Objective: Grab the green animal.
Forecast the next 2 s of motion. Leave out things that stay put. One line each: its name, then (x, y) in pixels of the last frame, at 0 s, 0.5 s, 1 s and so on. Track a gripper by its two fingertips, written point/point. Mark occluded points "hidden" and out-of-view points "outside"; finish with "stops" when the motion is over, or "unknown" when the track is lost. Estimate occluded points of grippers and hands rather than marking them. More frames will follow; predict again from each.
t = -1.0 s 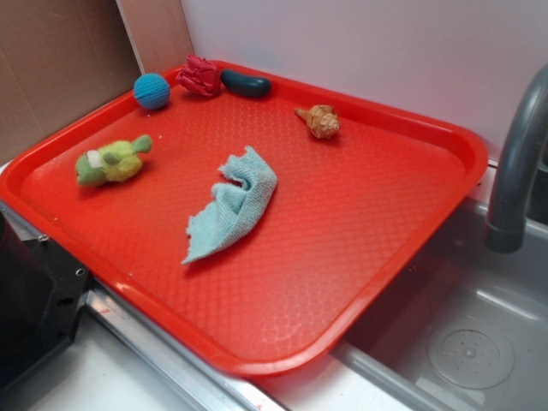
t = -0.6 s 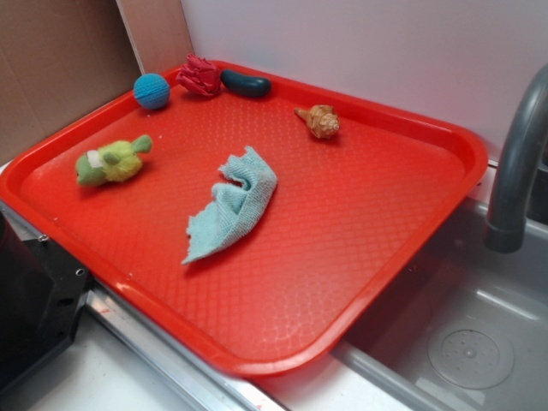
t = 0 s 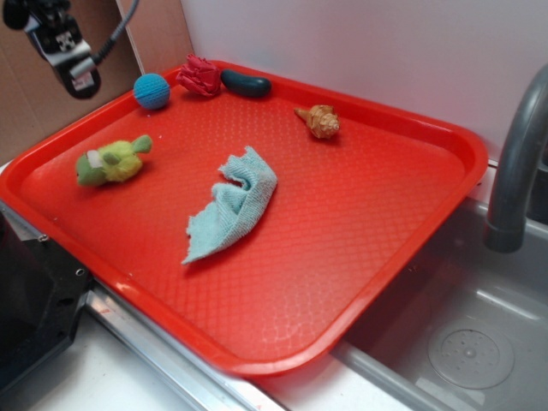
green plush animal: (113, 163) (113, 162) (114, 161) (113, 125) (112, 89)
robot's right gripper: (73, 67)/(99, 94) (90, 130)/(110, 159) (95, 177)/(109, 207) (97, 181)/(111, 201) (114, 69)/(142, 80)

